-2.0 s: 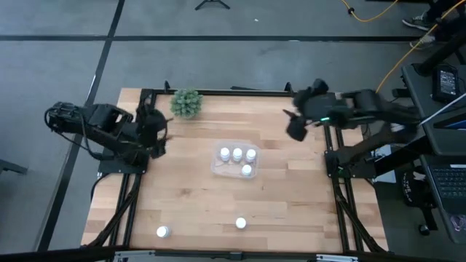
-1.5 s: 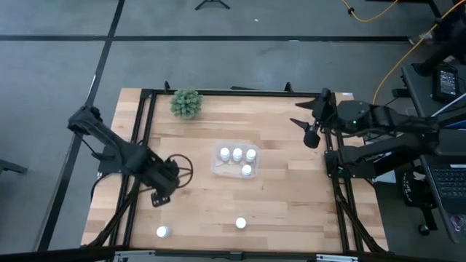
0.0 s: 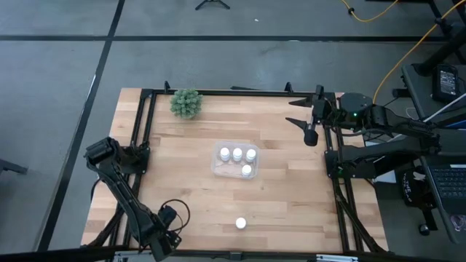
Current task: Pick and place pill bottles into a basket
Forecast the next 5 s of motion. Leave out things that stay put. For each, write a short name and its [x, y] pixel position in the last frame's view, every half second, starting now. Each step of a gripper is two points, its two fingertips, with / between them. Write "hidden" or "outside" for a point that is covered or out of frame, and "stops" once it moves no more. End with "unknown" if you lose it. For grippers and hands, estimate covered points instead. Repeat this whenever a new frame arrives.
robot's left gripper: [157, 227]/[170, 237] [161, 230]/[167, 236] [177, 214]/[182, 221] [203, 166]/[205, 174] [216, 155]/[217, 163] [225, 160]/[224, 168] [222, 163]/[221, 170] [222, 163]/[221, 170] [220, 164]/[219, 171] [221, 161]/[220, 173] [218, 153]/[217, 167]
robot's right gripper: [285, 118]/[289, 104] [285, 118]/[289, 104] [286, 119]/[289, 104] [286, 119]/[289, 104] [287, 122]/[290, 109] [287, 123]/[290, 109] [288, 124]/[291, 111] [288, 125]/[291, 112] [288, 126]/[291, 113] [288, 126]/[291, 113] [288, 131]/[289, 117]

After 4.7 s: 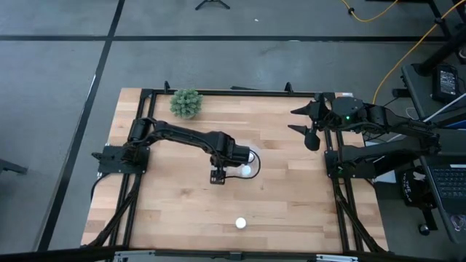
robot's left gripper: [220, 161]/[219, 173] [225, 142]/[228, 157] [201, 91]/[213, 106] [207, 66]/[211, 83] [237, 116]/[235, 125] [222, 118]/[217, 127] [175, 116]/[176, 126] [178, 120]/[181, 129] [185, 140]/[184, 150] stops
robot's right gripper: [288, 126]/[291, 113] [289, 136]/[288, 122] [288, 135]/[287, 120] [285, 134]/[285, 119] [283, 134]/[284, 120] [283, 134]/[284, 120] [283, 130]/[285, 117] [281, 129]/[283, 116] [279, 130]/[281, 117] [275, 140]/[275, 127] [256, 183]/[250, 169]

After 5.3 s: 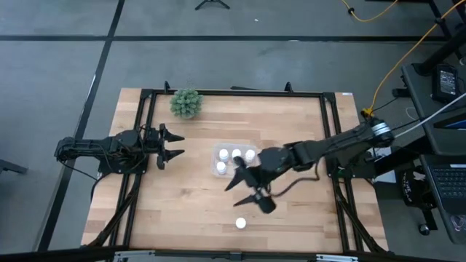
robot's right gripper: [234, 205]/[227, 190] [235, 203]/[232, 188] [242, 224]/[243, 206] [242, 231]/[245, 214] [239, 230]/[241, 212] [237, 231]/[240, 214] [241, 232]/[244, 216] [238, 233]/[241, 218] [239, 230]/[241, 221] [240, 214]/[242, 205] [232, 179]/[233, 170]

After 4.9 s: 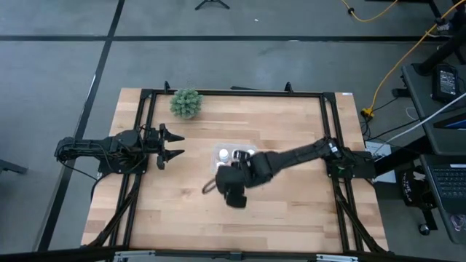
white pill bottle: [221, 168] hidden hidden [218, 174] [218, 174] [216, 175] [216, 177] stops
clear plastic basket: [234, 161] [234, 162] [234, 164] [233, 165] [233, 166] [232, 169] [232, 172] stops
robot's right gripper: [230, 186]/[231, 176] [231, 171]/[232, 163] [233, 179]/[234, 171] [231, 182]/[232, 174] [230, 182]/[232, 172] [228, 184]/[231, 175] [227, 180]/[228, 171] [229, 185]/[231, 177] [227, 185]/[228, 178] [227, 186]/[229, 177] [224, 190]/[227, 179]

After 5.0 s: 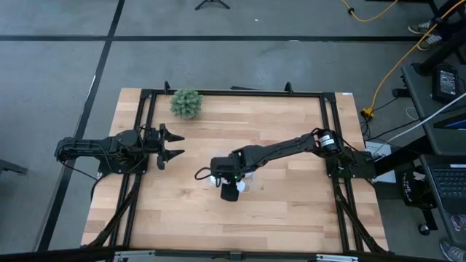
robot's right gripper: [224, 190]/[227, 179] [226, 184]/[228, 173] [235, 171]/[236, 156] [301, 131]/[304, 116] [320, 135]/[320, 121] [302, 151]/[302, 139] [291, 151]/[291, 140] [287, 156]/[286, 146] [292, 150]/[291, 142] [292, 150]/[292, 143] [292, 152]/[292, 151]

